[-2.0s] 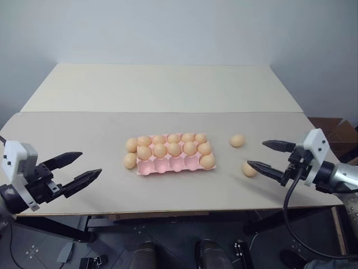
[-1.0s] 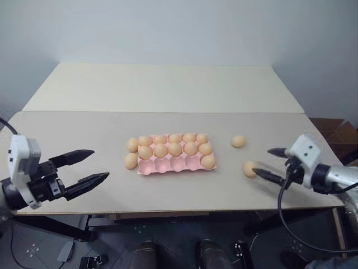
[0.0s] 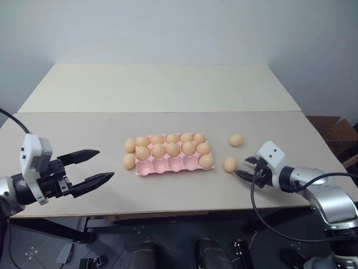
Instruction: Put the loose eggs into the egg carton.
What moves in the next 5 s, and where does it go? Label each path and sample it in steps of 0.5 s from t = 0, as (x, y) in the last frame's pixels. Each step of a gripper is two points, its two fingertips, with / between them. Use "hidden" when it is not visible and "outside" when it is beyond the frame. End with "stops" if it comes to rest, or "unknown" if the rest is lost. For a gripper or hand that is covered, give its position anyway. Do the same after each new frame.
brown egg: (230, 164) (219, 162) (221, 162) (217, 161) (189, 154) (190, 163) stops
brown egg: (236, 140) (236, 140) (235, 140) (236, 140) (235, 140) (235, 140) (235, 140) (226, 140) (200, 144) (176, 149) (173, 163)
left gripper: (100, 151)/(115, 173) (100, 151)/(114, 171) (99, 150)/(114, 171) (100, 149)/(115, 171) (104, 147)/(119, 168) (90, 155)/(106, 175) (77, 159)/(92, 179) (80, 153)/(96, 174) (83, 153)/(99, 174) (86, 152)/(102, 174) (86, 152)/(102, 174)
right gripper: (244, 160)/(233, 171) (239, 158)/(225, 173) (227, 155)/(216, 169) (215, 154)/(208, 165) (186, 145)/(179, 158) (221, 142)/(207, 162) (252, 139)/(237, 157) (240, 136)/(225, 152) (205, 138)/(193, 152) (174, 139)/(164, 152) (184, 133)/(170, 154)

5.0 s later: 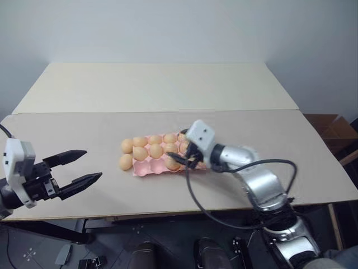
brown egg: (126, 162) (125, 163) (130, 161) (130, 160) (131, 158) (138, 152) (158, 160) (158, 164) (160, 165) stops
left gripper: (87, 151)/(103, 173) (70, 167)/(86, 187) (96, 156)/(112, 171) (114, 156)/(127, 168) (128, 155)/(138, 164) (134, 148)/(144, 160) (156, 151)/(163, 166) (105, 148)/(119, 167) (90, 148)/(106, 165) (107, 136)/(122, 149) (125, 137)/(137, 150)
right gripper: (180, 132)/(166, 152) (245, 150)/(234, 172) (241, 145)/(230, 168) (239, 143)/(227, 166) (237, 141)/(225, 164) (235, 140)/(222, 164) (234, 141)/(221, 164) (233, 140)/(220, 163) (233, 140)/(221, 163) (234, 140)/(222, 163) (237, 140)/(224, 163)

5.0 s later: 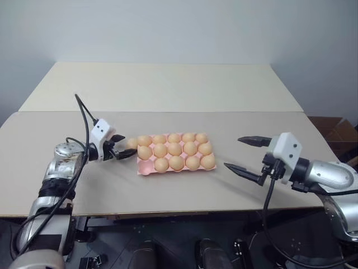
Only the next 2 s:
brown egg: (133, 145) (129, 141) (135, 150) (141, 162) (143, 166)
left gripper: (125, 137)/(137, 150) (126, 140)/(134, 147) (132, 149)/(139, 159) (128, 147)/(137, 163) (121, 142)/(131, 162)

